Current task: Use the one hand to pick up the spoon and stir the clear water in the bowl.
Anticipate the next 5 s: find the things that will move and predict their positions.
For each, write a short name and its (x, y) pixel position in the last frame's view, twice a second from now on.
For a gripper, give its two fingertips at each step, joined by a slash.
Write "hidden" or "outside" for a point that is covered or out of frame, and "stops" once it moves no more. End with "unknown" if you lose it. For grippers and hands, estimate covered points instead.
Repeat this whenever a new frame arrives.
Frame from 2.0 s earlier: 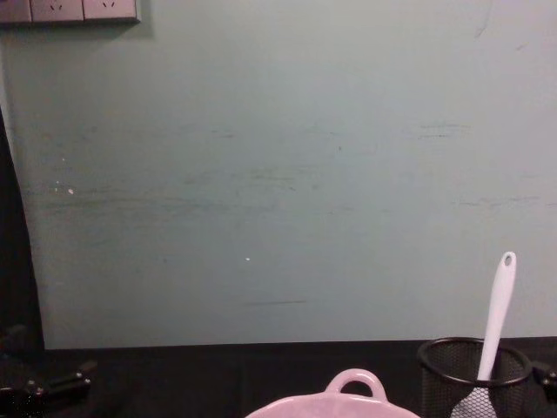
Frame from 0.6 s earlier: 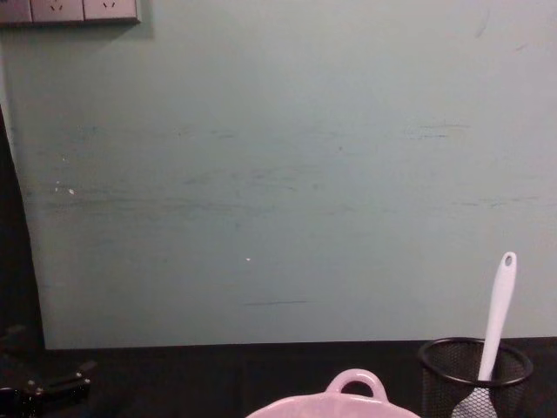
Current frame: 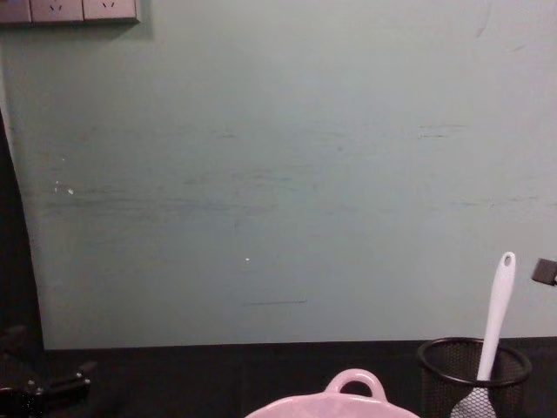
white silicone spatula: (486, 371) (486, 371) (486, 371) (486, 371) (481, 357) (487, 278) (487, 226) (453, 218) (400, 231) (315, 311) (285, 366)
robot's right gripper: (537, 271)/outside (484, 256)/(511, 301) (480, 260)/(503, 296) (491, 276)/(504, 292) (497, 260)/(501, 265) (487, 185)/(492, 186) (480, 107)/(486, 108) (480, 111)/(485, 112) (417, 117)/(422, 118) (290, 211)/(296, 209) (259, 273)/(265, 270)

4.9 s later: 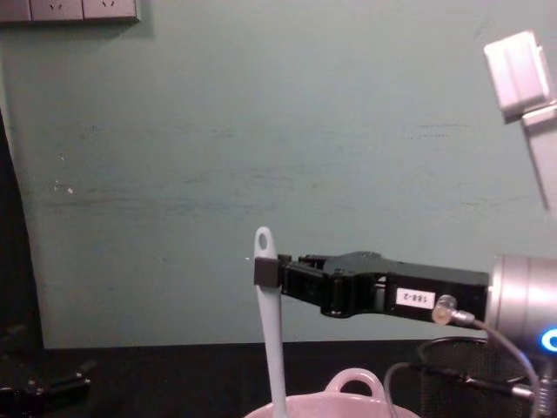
white silicone spatula: (276, 370) (322, 349) (348, 374) (304, 365) (326, 349) (358, 351) (309, 356) (300, 357) (351, 351) (301, 370) (300, 353)
robot's right gripper: (260, 269)/(267, 266) (307, 251)/(312, 249) (329, 275)/(334, 272) (269, 268)/(275, 265) (317, 246)/(322, 244) (345, 254)/(350, 251) (269, 265)/(275, 262) (288, 247)/(293, 245) (346, 246)/(351, 244) (278, 274)/(283, 271) (279, 251)/(285, 249)

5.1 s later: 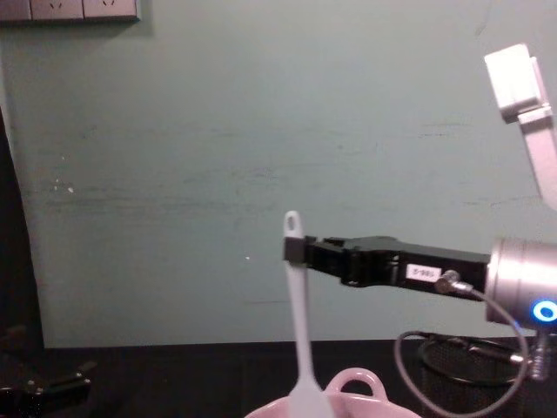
white silicone spatula: (304, 347) (348, 348) (304, 366) (299, 355) (344, 348) (301, 368) (283, 359) (305, 352) (290, 357) (275, 362) (334, 354)
robot's right gripper: (294, 245)/(300, 243) (341, 249)/(346, 247) (274, 262)/(279, 259) (287, 251)/(293, 249) (339, 250)/(344, 248) (266, 273)/(272, 270) (253, 256)/(259, 254) (330, 251)/(335, 249) (304, 270)/(310, 267) (252, 265)/(259, 262) (325, 253)/(330, 251)

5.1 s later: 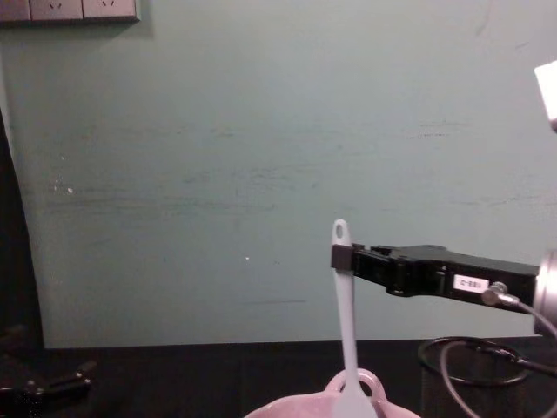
white silicone spatula: (350, 352) (298, 371) (288, 350) (349, 255) (429, 210) (459, 245) (475, 297) (480, 335) (483, 353) (488, 363) (492, 372)
robot's right gripper: (337, 254)/(342, 252) (288, 273)/(294, 270) (271, 251)/(277, 248) (337, 155)/(343, 153) (425, 101)/(432, 100) (465, 149)/(472, 150) (487, 201)/(492, 203) (490, 240)/(496, 242) (494, 254)/(499, 257) (500, 269)/(508, 275) (497, 284)/(520, 301)

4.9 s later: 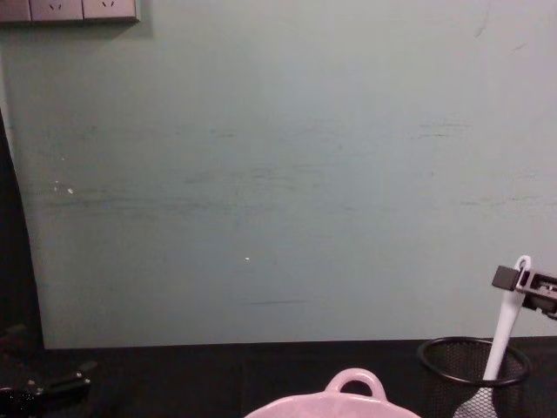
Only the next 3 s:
robot's right gripper: (500, 276)/(519, 291) (527, 281)/outside outside outside (555, 344)/outside outside outside

